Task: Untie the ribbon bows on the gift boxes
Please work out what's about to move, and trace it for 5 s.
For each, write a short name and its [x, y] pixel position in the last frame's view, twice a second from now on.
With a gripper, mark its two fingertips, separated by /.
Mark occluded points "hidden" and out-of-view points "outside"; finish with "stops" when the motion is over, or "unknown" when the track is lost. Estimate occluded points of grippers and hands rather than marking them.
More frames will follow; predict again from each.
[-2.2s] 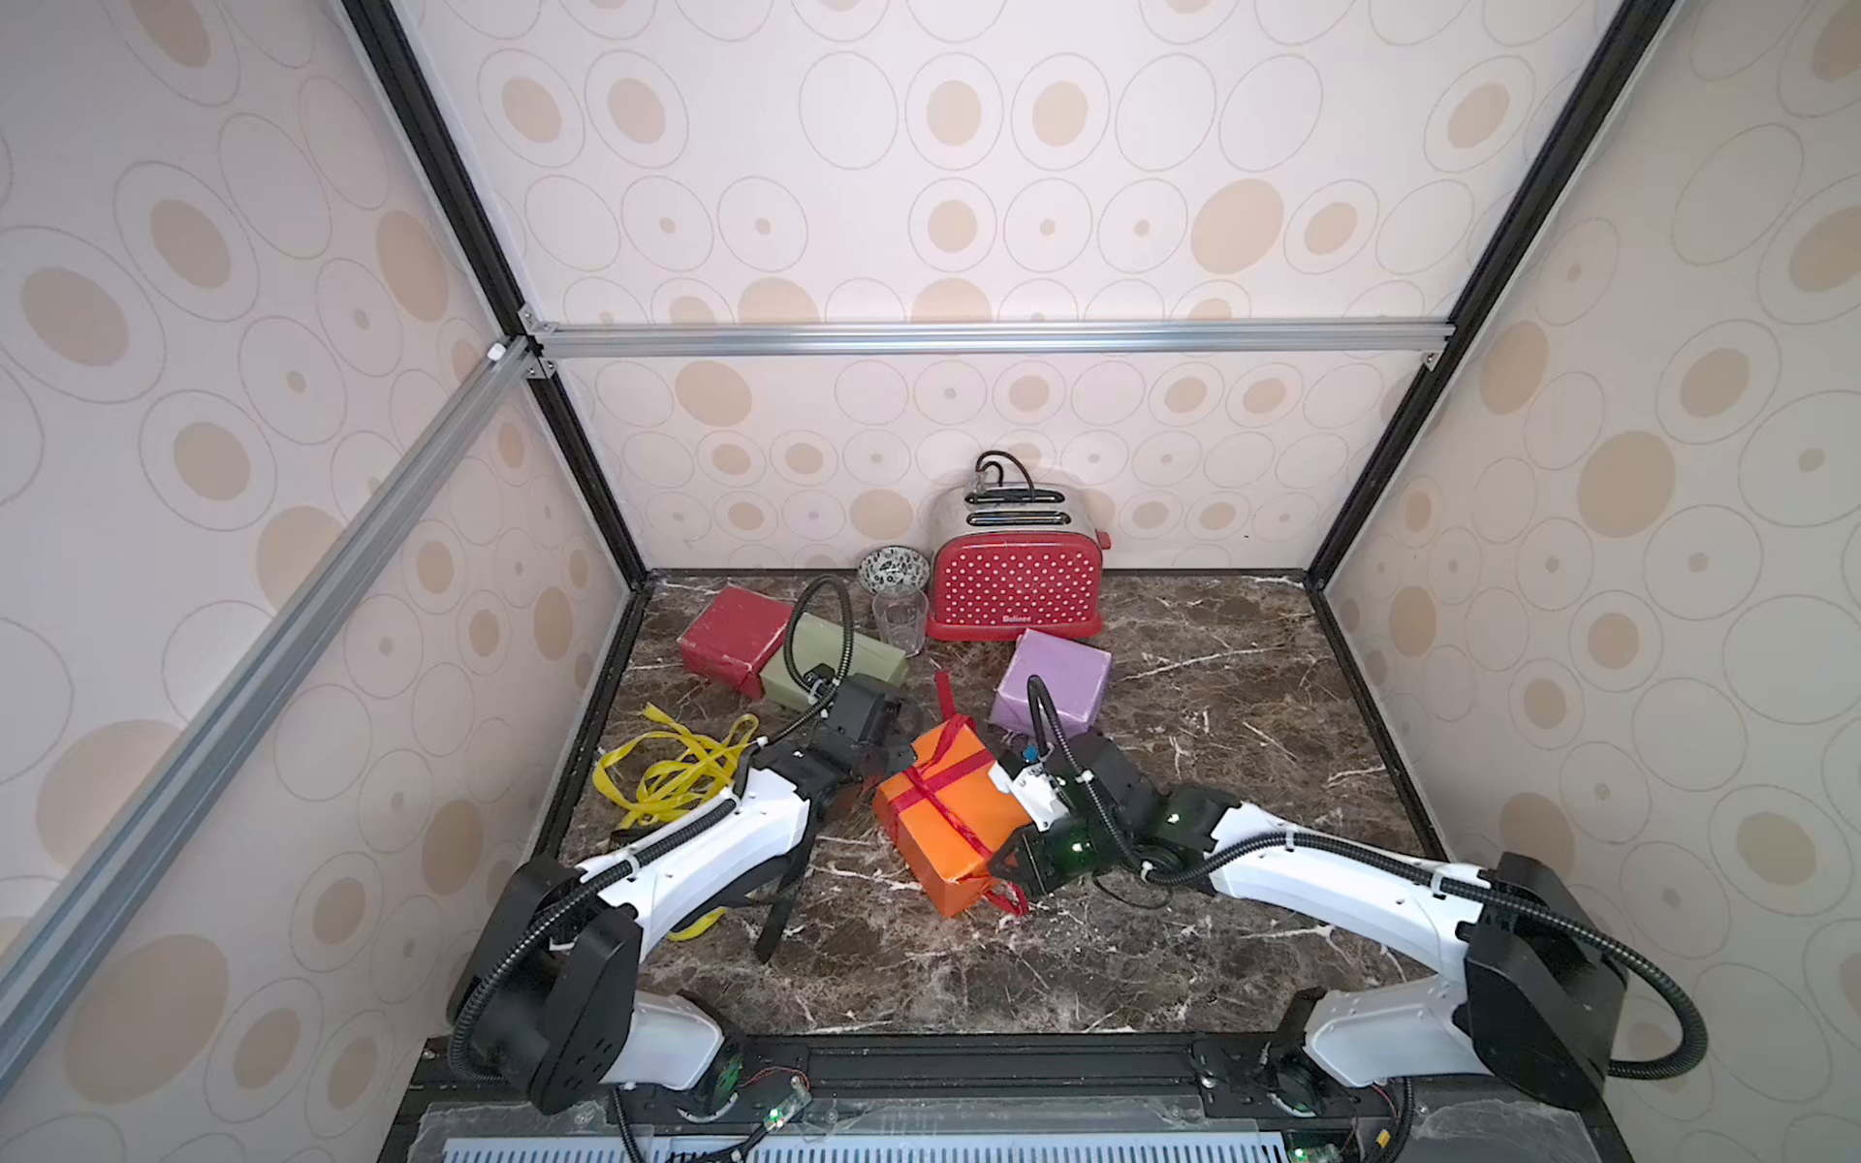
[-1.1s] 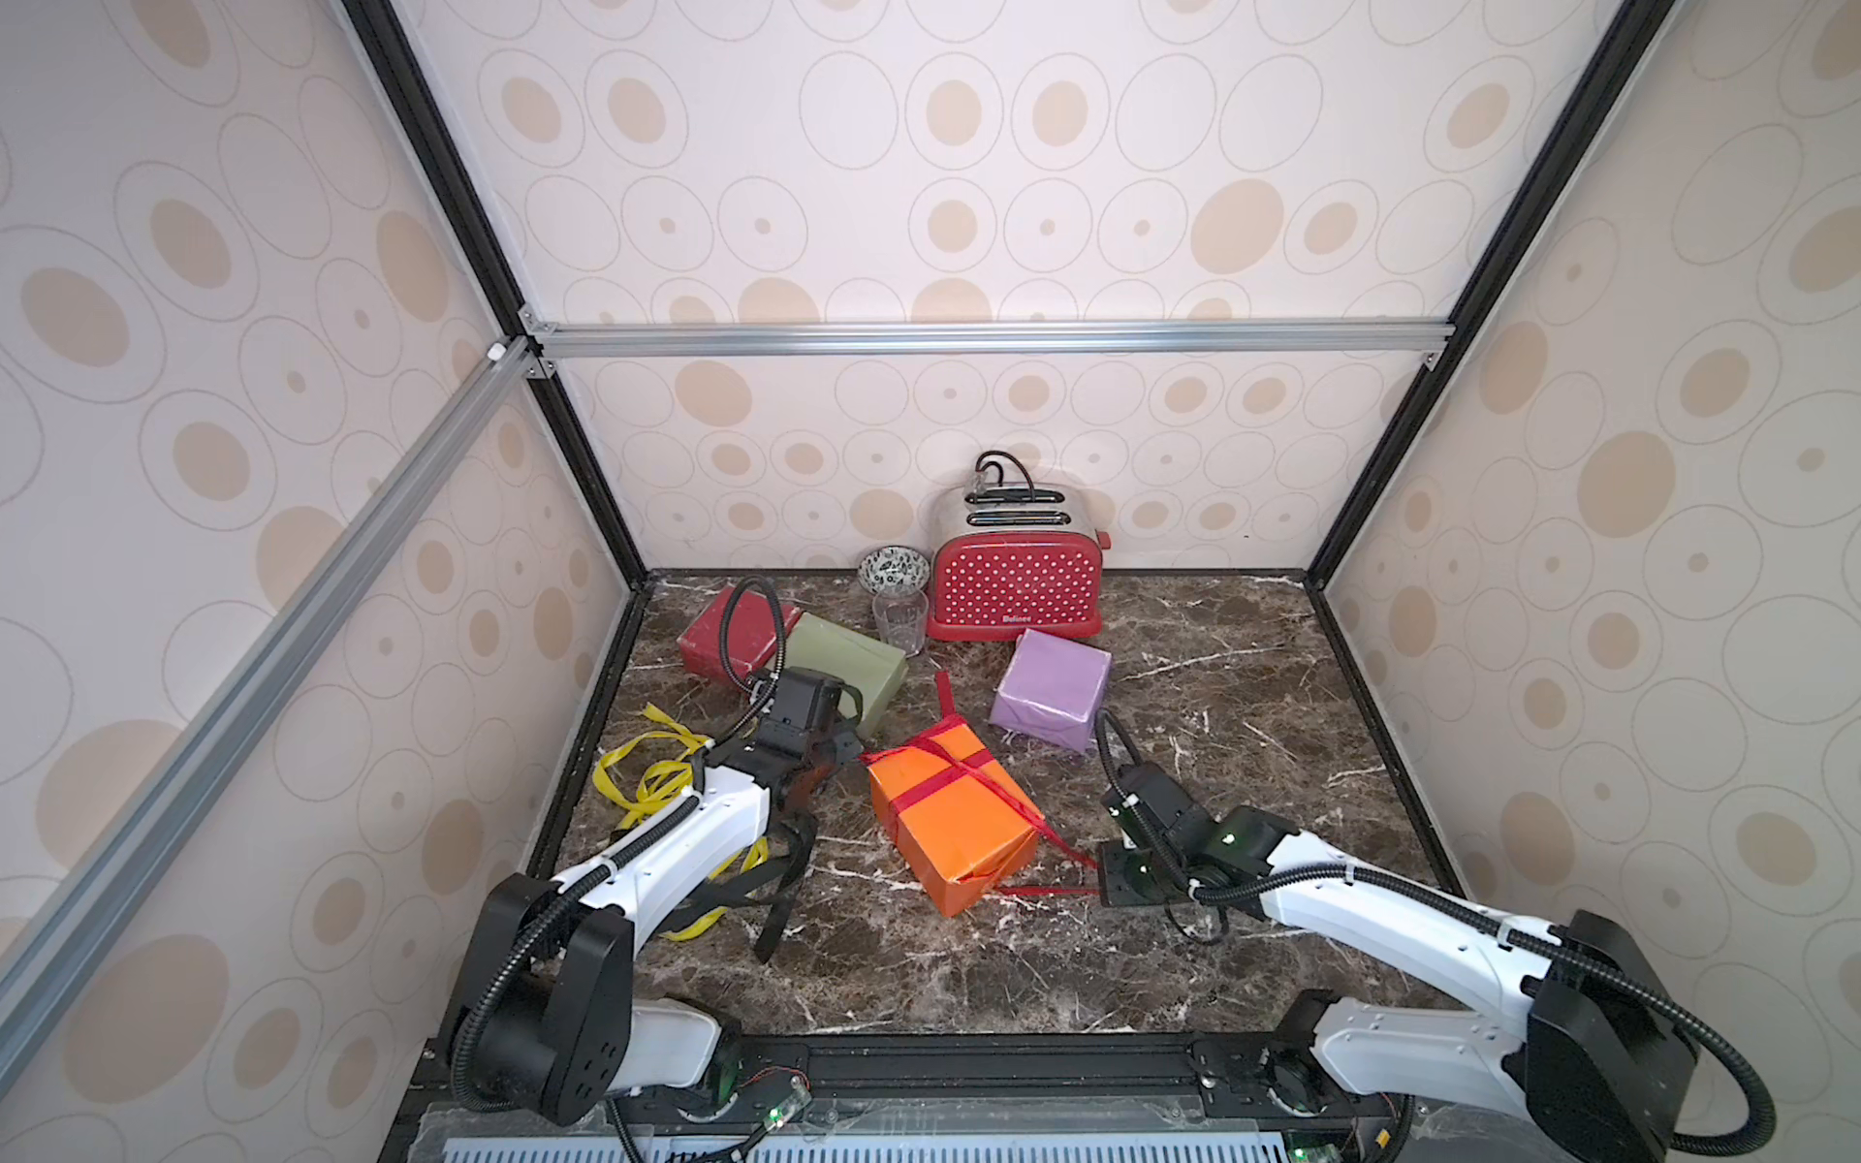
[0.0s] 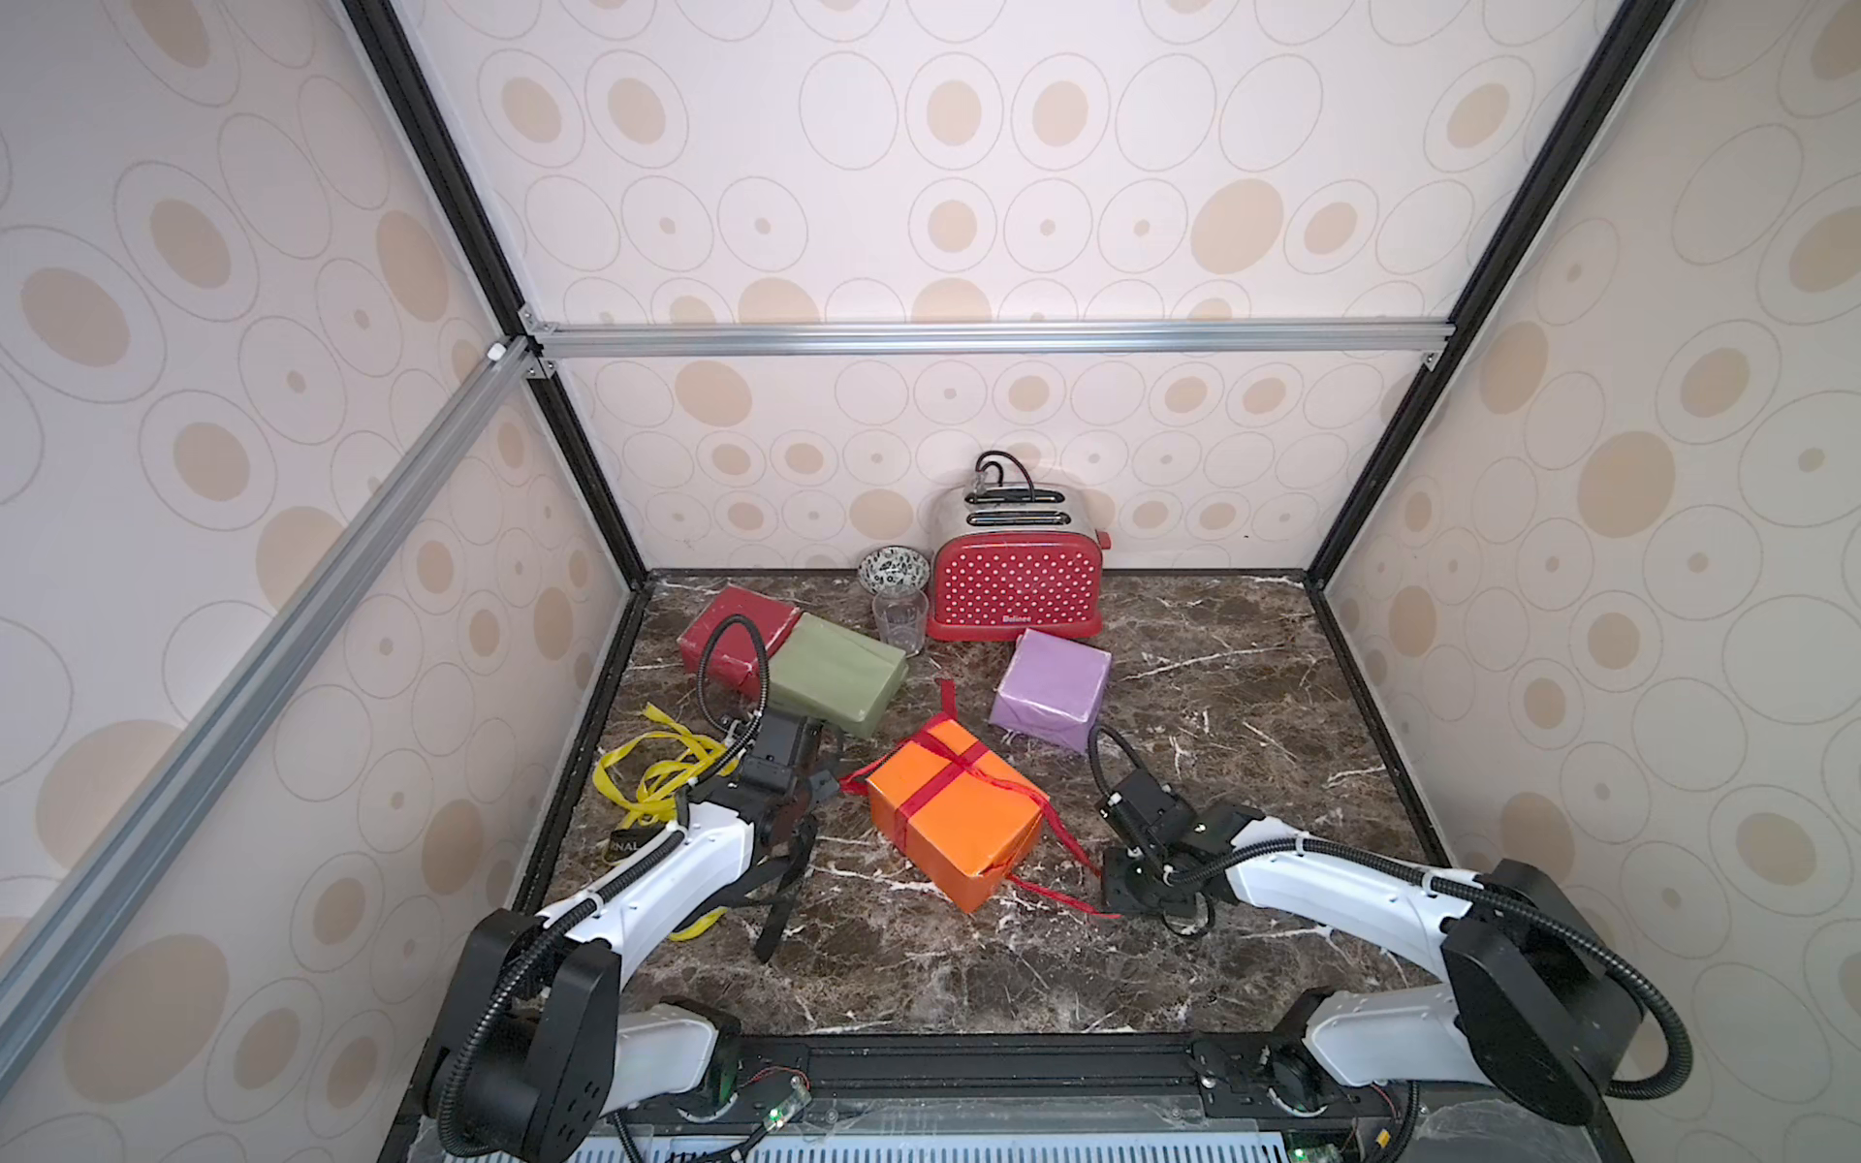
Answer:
robot's left gripper: [800, 780]/[801, 779] [772, 805]/[810, 774] [755, 736]/[826, 702] [736, 777]/[818, 765] [735, 775]/[817, 765] [731, 774]/[814, 764] [727, 773]/[810, 763] [772, 773]/[843, 774] [887, 782]/[953, 808] [951, 755]/[1005, 786] [946, 762]/[980, 781]
robot's right gripper: [1121, 898]/[1122, 898] [1104, 888]/[1137, 894] [1029, 765]/[1075, 761] [962, 770]/[988, 757] [980, 765]/[982, 764] [1052, 730]/[1053, 729] [1091, 780]/[1122, 781] [1127, 782]/[1175, 792] [1074, 802]/[1110, 810] [1057, 806]/[1092, 816] [1060, 808]/[1096, 816]

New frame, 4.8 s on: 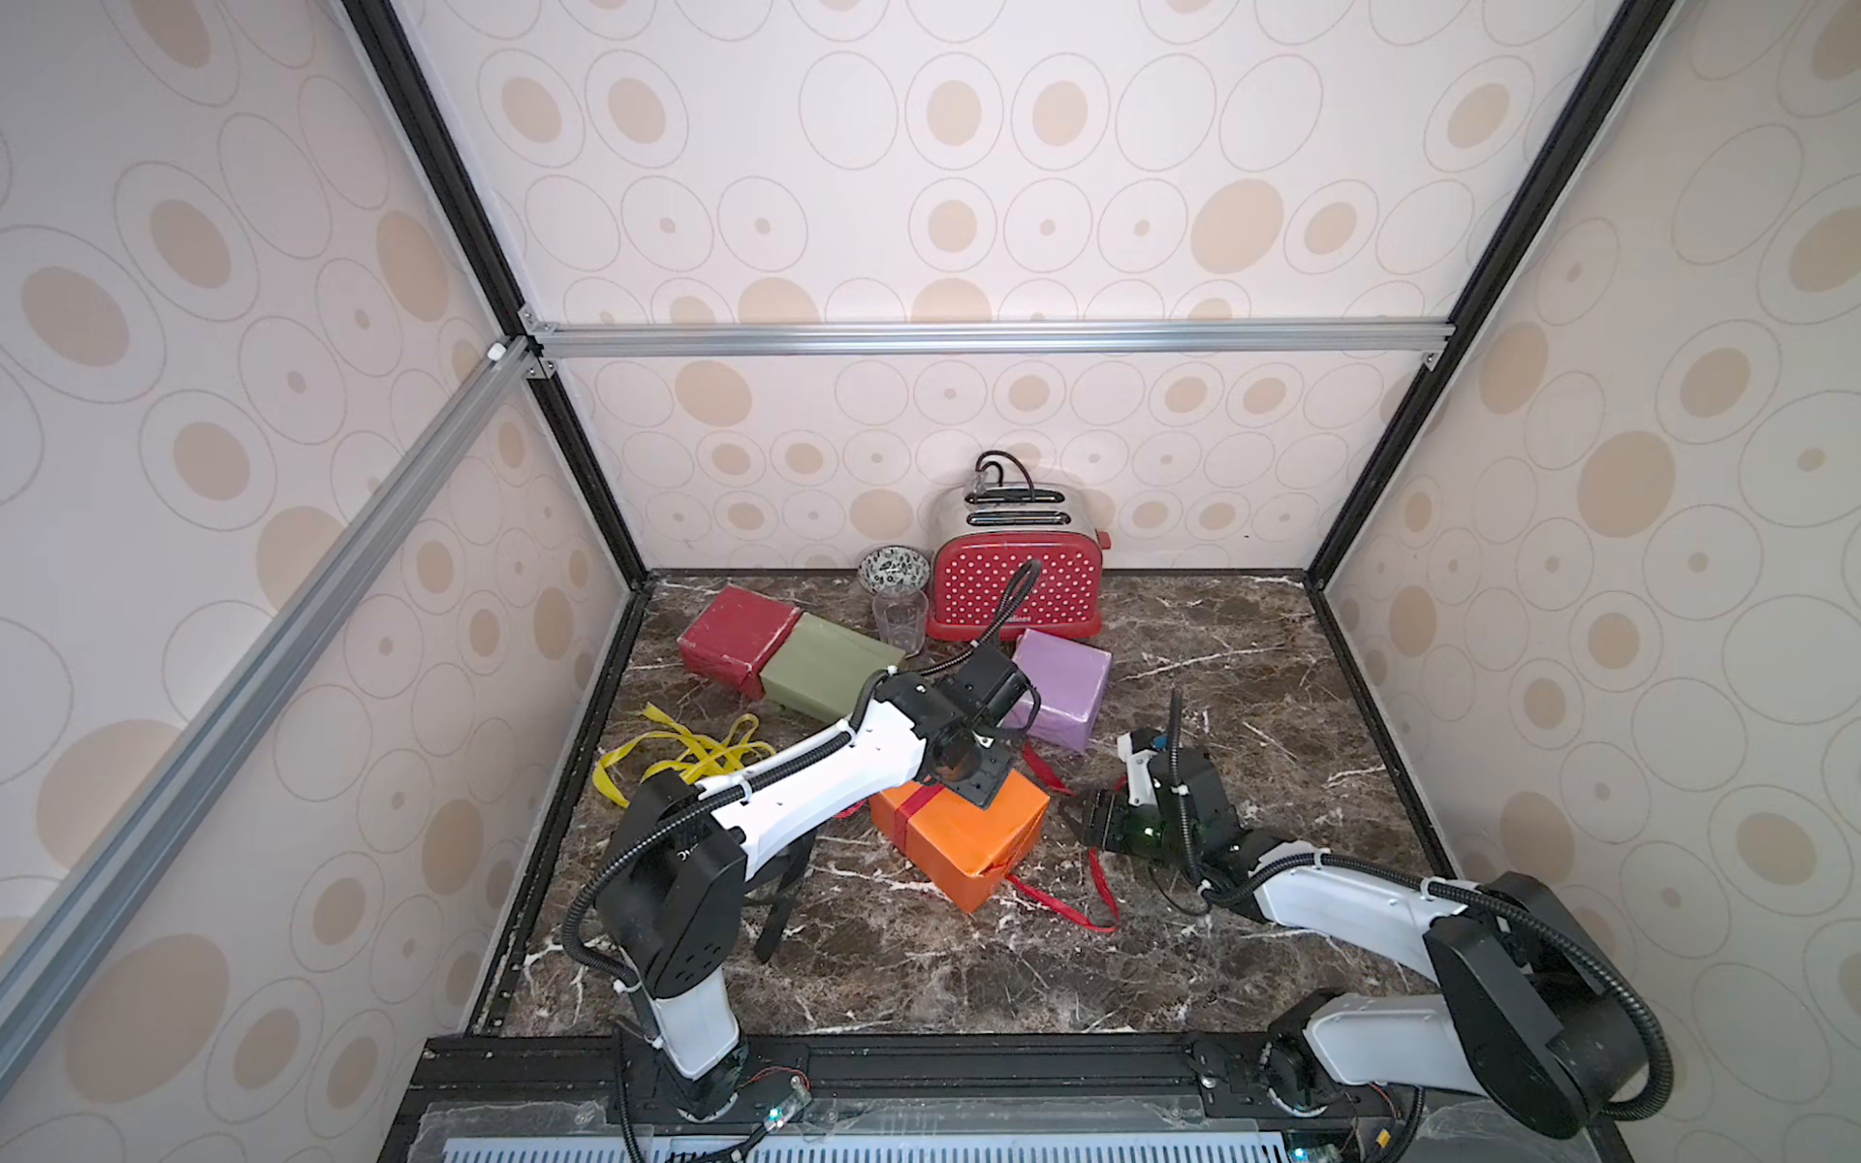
orange gift box: [957, 811] [959, 811] [966, 811] [974, 811] [983, 808] [991, 804] [996, 790] stops
red ribbon: [997, 811] [998, 812] [1001, 814] [1003, 817] [1009, 809] [1015, 800] [1019, 751] [1015, 679] [1001, 621] [978, 591] [951, 577]
robot's left gripper: [946, 755]/[989, 781] [951, 770]/[977, 781] [964, 774]/[966, 775] [983, 769]/[984, 769] [1003, 758]/[1005, 758] [1015, 719]/[1017, 720] [1026, 630]/[1028, 630] [1022, 562]/[1024, 562] [994, 478]/[997, 478] [949, 398]/[951, 398] [883, 355]/[886, 355]

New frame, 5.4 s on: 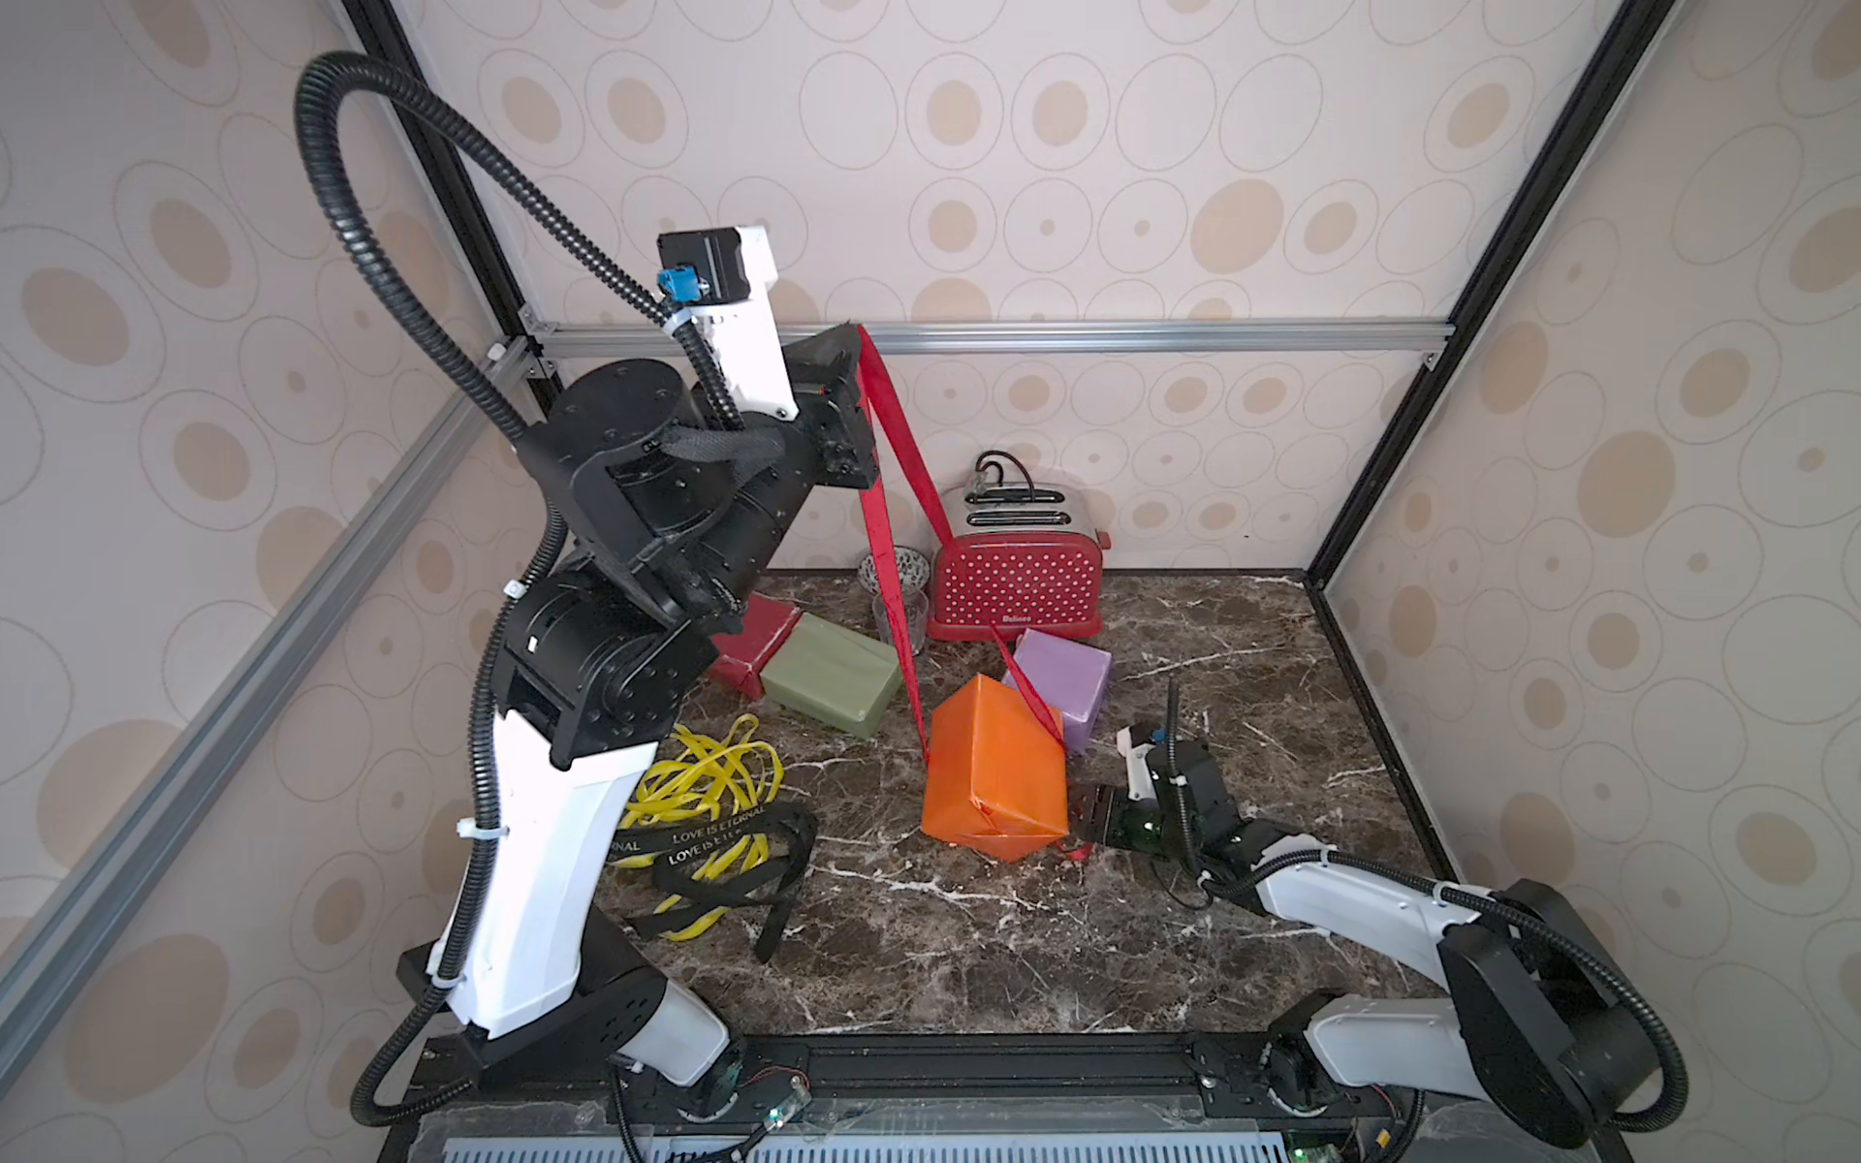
red ribbon: [930, 567] [916, 567] [913, 550] [921, 573] [932, 645] [952, 704] [964, 722] [973, 717] [1030, 613] [1124, 456] [1152, 452]
robot's left gripper: [852, 334]/[855, 334] [832, 327]/[835, 327] [816, 283]/[819, 283] [833, 312]/[836, 312] [860, 398]/[863, 398] [931, 463]/[933, 462] [944, 486]/[946, 485] [884, 500]/[931, 486] [781, 628]/[863, 604] [870, 652]/[940, 643] [1056, 582]/[1120, 606]
robot's right gripper: [1062, 804]/[1100, 812] [1035, 817]/[1070, 820] [1033, 816]/[1067, 818] [1038, 799]/[1077, 800] [992, 768]/[1037, 757] [949, 680]/[1005, 661] [889, 614]/[955, 604] [926, 601]/[927, 601] [980, 404]/[981, 404] [1219, 124]/[1222, 124] [1226, 139]/[1228, 139]

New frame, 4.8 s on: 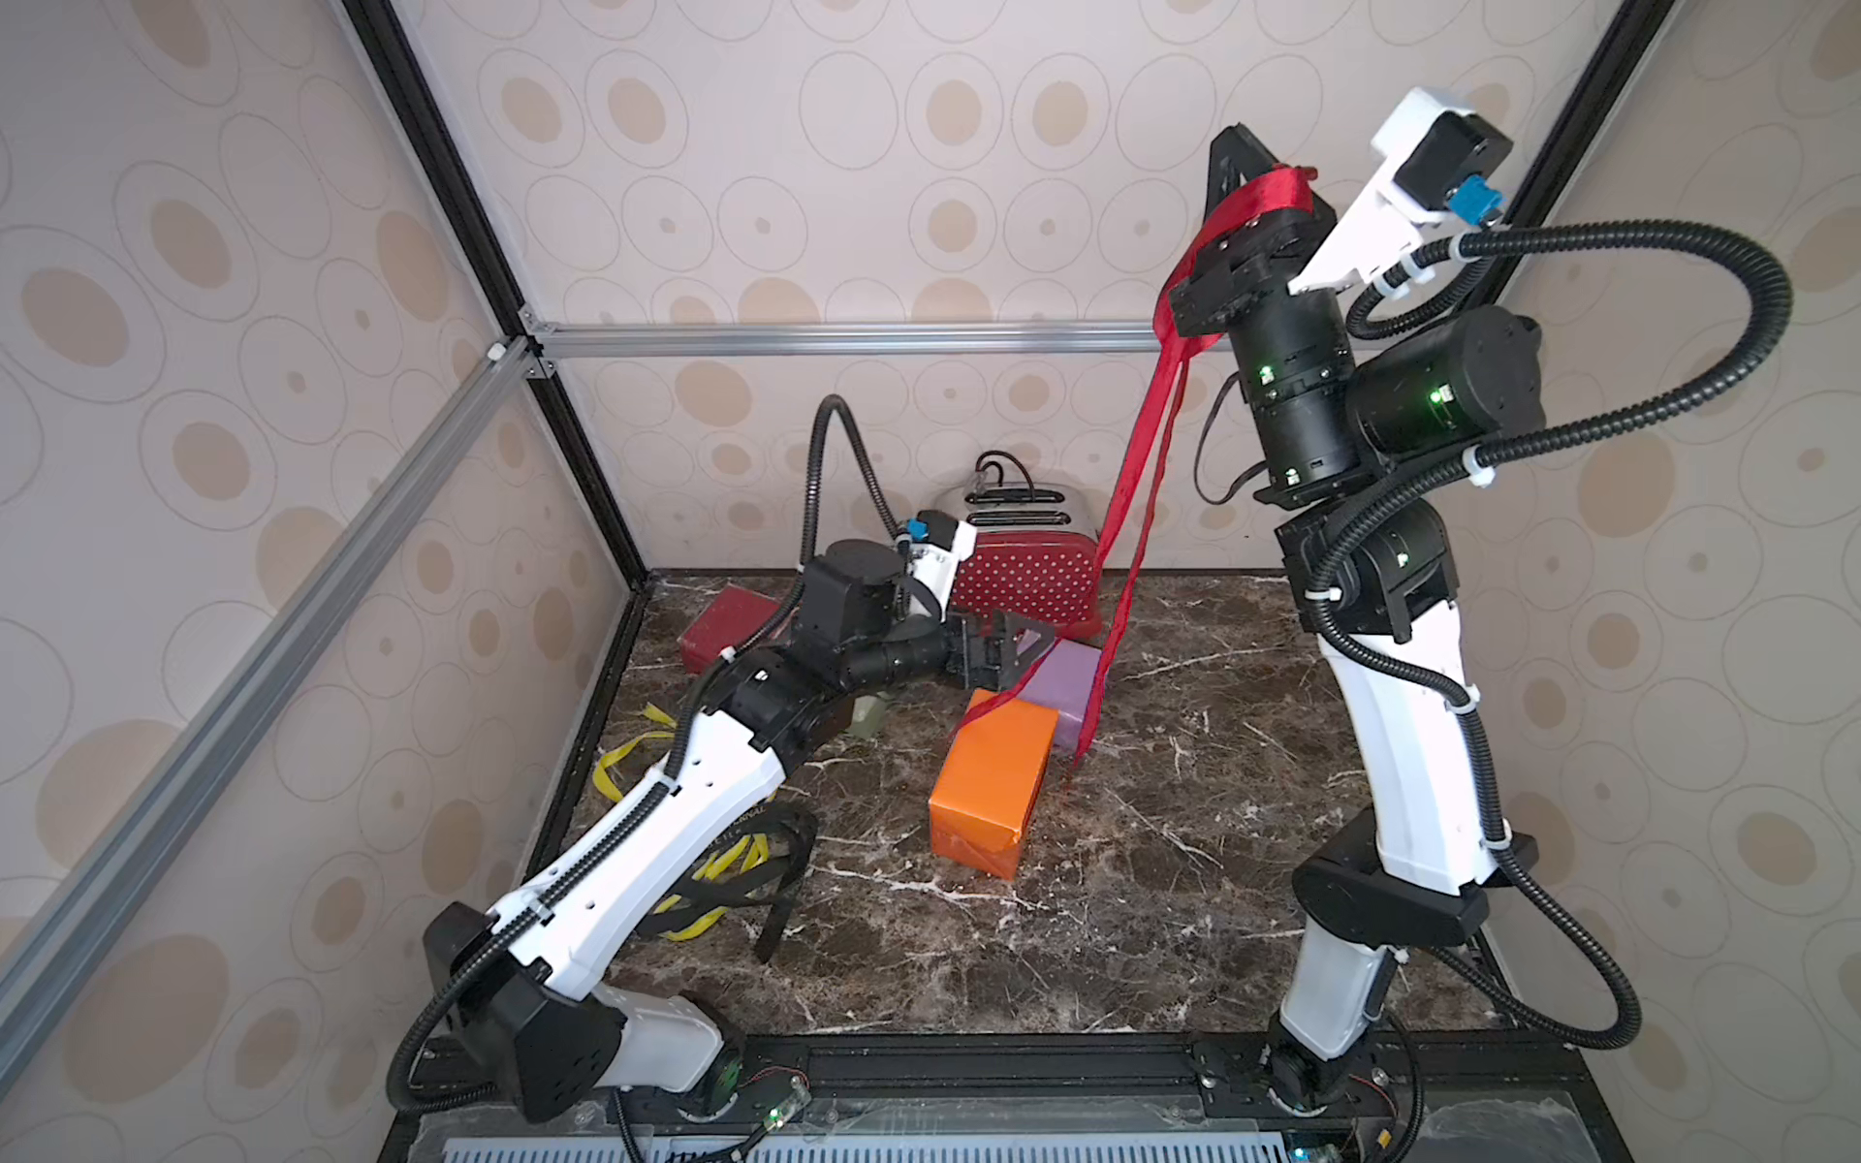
red ribbon: [1152, 442] [1152, 467] [1138, 519] [973, 541] [837, 612] [784, 735] [730, 858] [730, 859] [732, 863] [740, 874] [748, 885]
robot's left gripper: [987, 622]/[1052, 635] [1120, 539]/[1179, 563] [1161, 553]/[1163, 553] [937, 408]/[940, 408] [701, 391]/[704, 391] [641, 572]/[644, 572] [639, 693]/[641, 693] [623, 751]/[706, 726] [694, 783]/[770, 759] [750, 865]/[825, 838] [722, 871]/[802, 863]
robot's right gripper: [1224, 136]/[1226, 136] [1235, 147]/[1238, 147] [1239, 261]/[1241, 261] [1127, 538]/[1162, 544] [943, 710]/[981, 708] [963, 788]/[1001, 777] [1058, 766]/[1112, 762] [1125, 743]/[1187, 759] [1145, 757]/[1206, 782] [1134, 756]/[1193, 779] [1127, 758]/[1185, 781]

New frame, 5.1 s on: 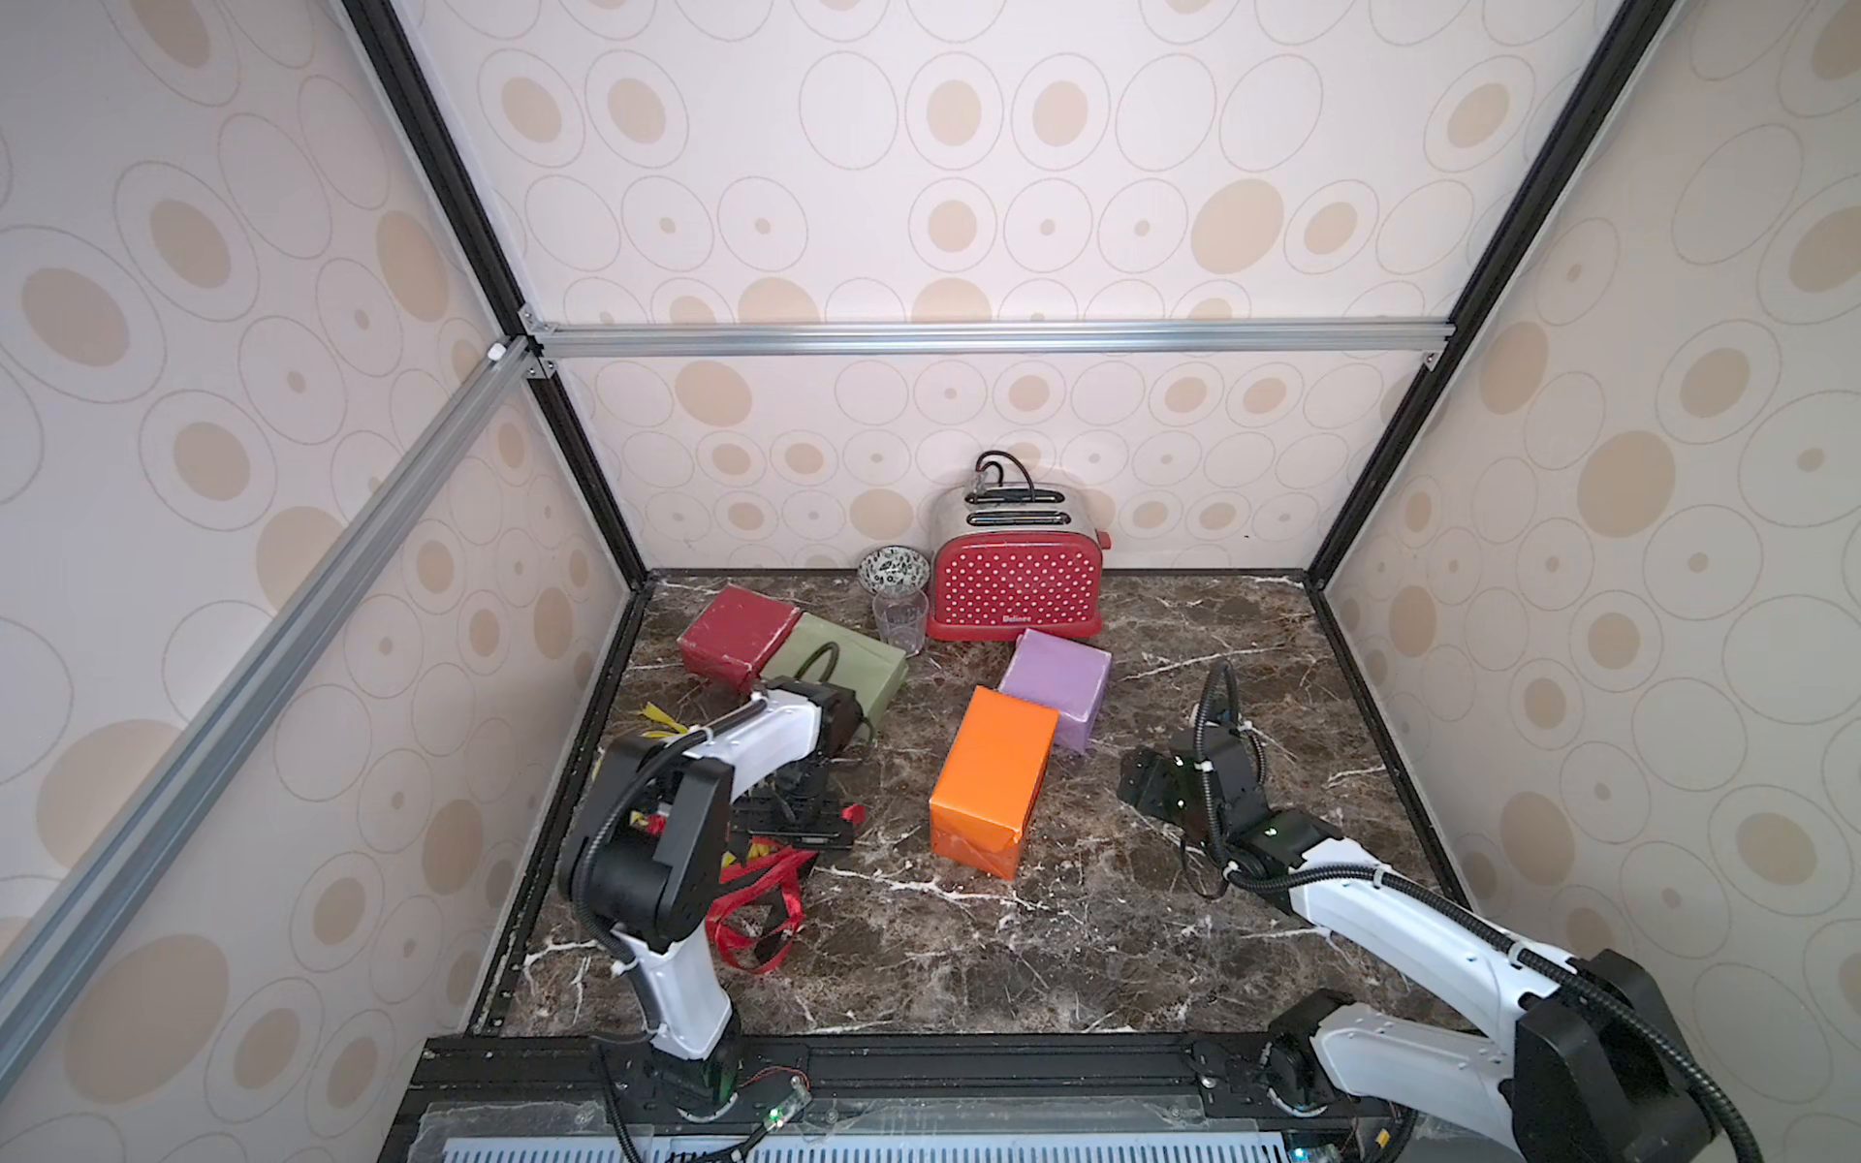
robot's left gripper: [746, 865]/[823, 867] [761, 888]/[835, 908] [768, 866]/[848, 882] [766, 859]/[847, 873] [765, 855]/[846, 868] [760, 854]/[842, 865] [759, 859]/[842, 867] [766, 862]/[849, 867] [772, 862]/[855, 862] [756, 877]/[840, 878] [705, 850]/[794, 844]
robot's right gripper: [1127, 759]/[1185, 782] [1119, 759]/[1169, 778] [986, 803]/[1007, 786] [889, 836]/[916, 810] [880, 822]/[889, 815] [870, 806]/[871, 805] [868, 828]/[887, 814] [852, 828]/[873, 810] [837, 811]/[837, 810] [844, 764]/[845, 763] [777, 726]/[801, 721]

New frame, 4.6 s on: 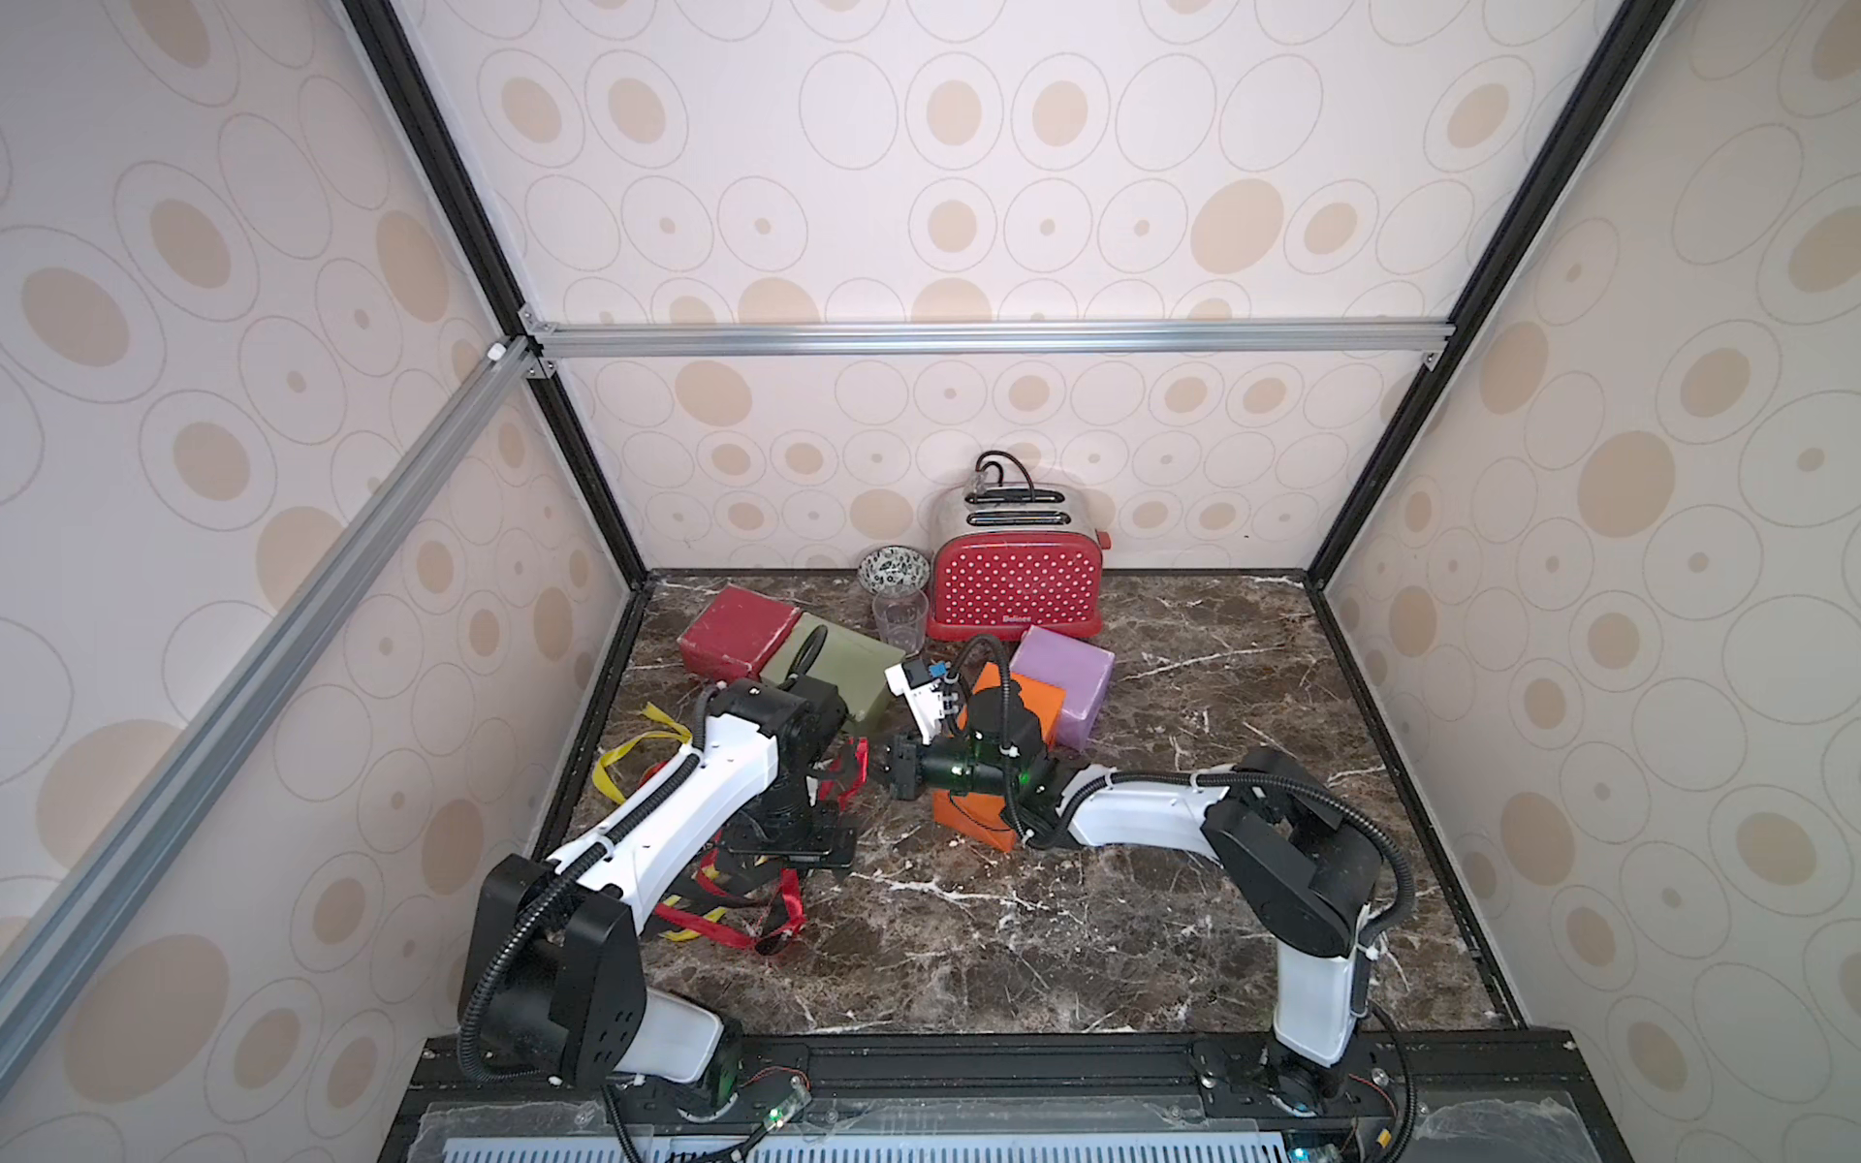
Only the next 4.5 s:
robot's left gripper: [753, 880]/[837, 882] [682, 844]/[774, 832] [664, 826]/[751, 791] [614, 715]/[699, 666] [611, 747]/[683, 708] [636, 751]/[709, 728] [678, 743]/[751, 731] stops
robot's right gripper: [840, 754]/[840, 754] [777, 748]/[811, 741] [830, 780]/[872, 759] [1123, 646]/[1195, 661] [1220, 706]/[1297, 723] [1179, 734]/[1253, 730] stops

